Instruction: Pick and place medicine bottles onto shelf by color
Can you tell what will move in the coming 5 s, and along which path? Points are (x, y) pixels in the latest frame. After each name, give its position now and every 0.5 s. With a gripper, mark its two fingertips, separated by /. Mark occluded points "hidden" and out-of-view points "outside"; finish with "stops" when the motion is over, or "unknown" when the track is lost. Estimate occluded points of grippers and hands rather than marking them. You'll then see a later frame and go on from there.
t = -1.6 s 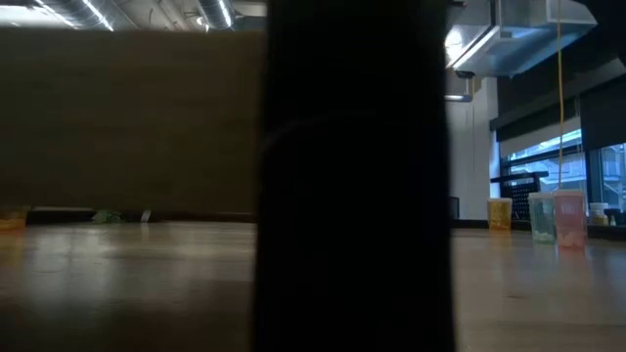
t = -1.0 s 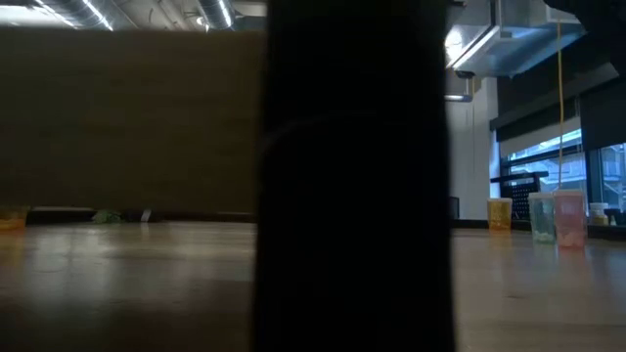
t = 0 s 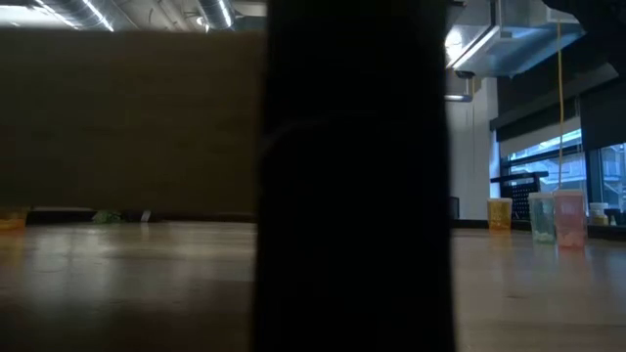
black robot gripper: outside outside outside outside (235, 68)/(313, 68) (227, 92)/(309, 92) (229, 110)/(312, 110) (230, 116)/(313, 116) (230, 118)/(313, 118) (231, 123)/(314, 123) (239, 132)/(321, 132)

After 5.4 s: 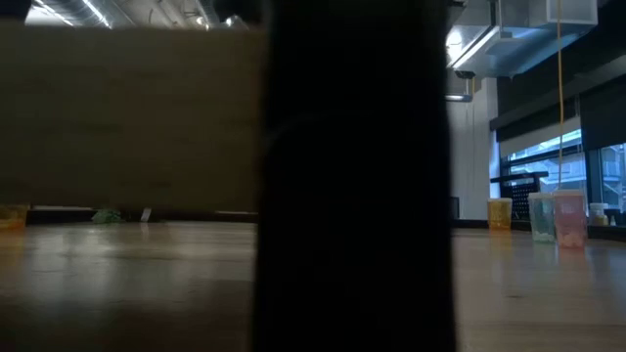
black robot gripper: (254, 152)/(333, 152) (274, 176)/(347, 176) (280, 186)/(349, 186) (286, 196)/(351, 196) (294, 200)/(346, 200) (301, 200)/(338, 200) (299, 197)/(336, 197) (286, 179)/(327, 179) (260, 156)/(304, 156) (231, 132)/(277, 132) (189, 94)/(241, 94)

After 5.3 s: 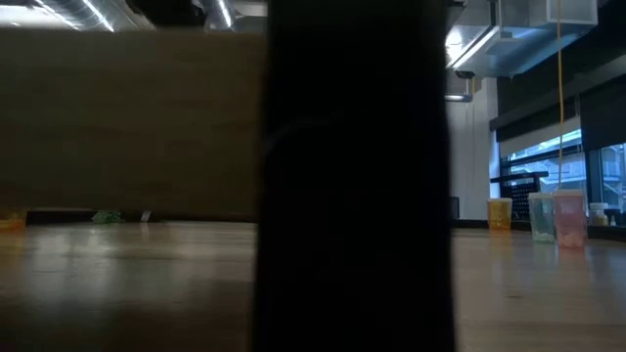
amber medicine bottle: hidden (163, 16) (115, 4) (59, 2) (57, 8) (51, 8) stops
black robot gripper: (161, 68)/(217, 68) (127, 8)/(200, 8) (68, 0)/(163, 0) (0, 0)/(125, 0) (0, 2)/(127, 4) (0, 3)/(119, 6) (0, 4)/(111, 8) (0, 2)/(116, 5) (0, 1)/(121, 2) (0, 2)/(120, 4) (0, 7)/(112, 12)

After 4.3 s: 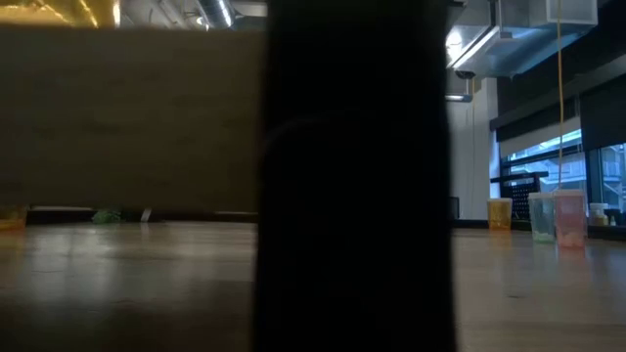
black robot gripper: (0, 0)/(123, 0) (0, 5)/(115, 9) (0, 10)/(108, 18) (0, 8)/(126, 15) (0, 0)/(160, 0) outside outside (132, 3)/(222, 11) (112, 22)/(201, 30) (106, 59)/(194, 59) (75, 83)/(160, 83)

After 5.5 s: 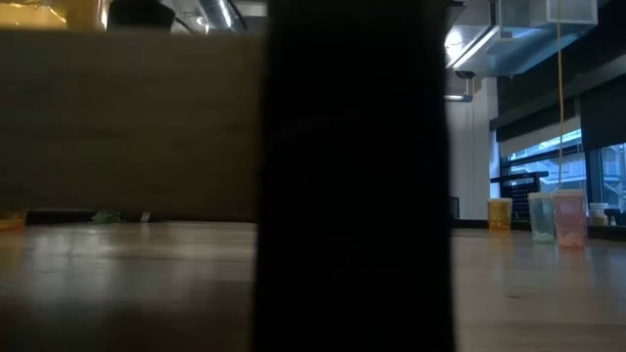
black robot gripper: (44, 108)/(127, 108) (26, 126)/(106, 126) (14, 138)/(92, 138) (11, 143)/(90, 143) (7, 153)/(85, 153) (1, 176)/(64, 176) (0, 193)/(47, 193) (0, 196)/(39, 196) (0, 197)/(32, 197) (10, 186)/(42, 186) (28, 166)/(63, 166)

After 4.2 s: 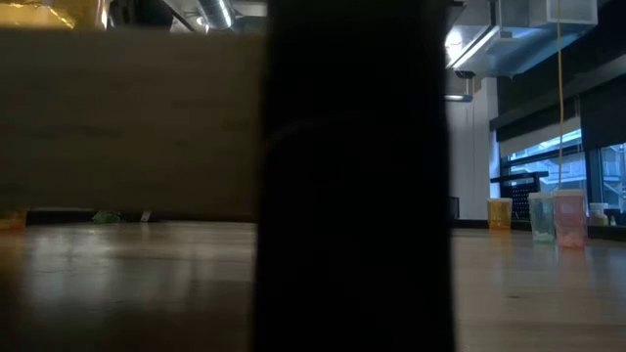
amber medicine bottle: (10, 208) hidden hidden hidden hidden hidden hidden (217, 209) stops
black robot gripper: (0, 198)/(29, 198) (17, 178)/(50, 178) (35, 158)/(71, 158) (64, 144)/(103, 144) (140, 154)/(178, 154) (200, 164)/(238, 164) (200, 178)/(238, 178) (199, 193)/(237, 193) stops

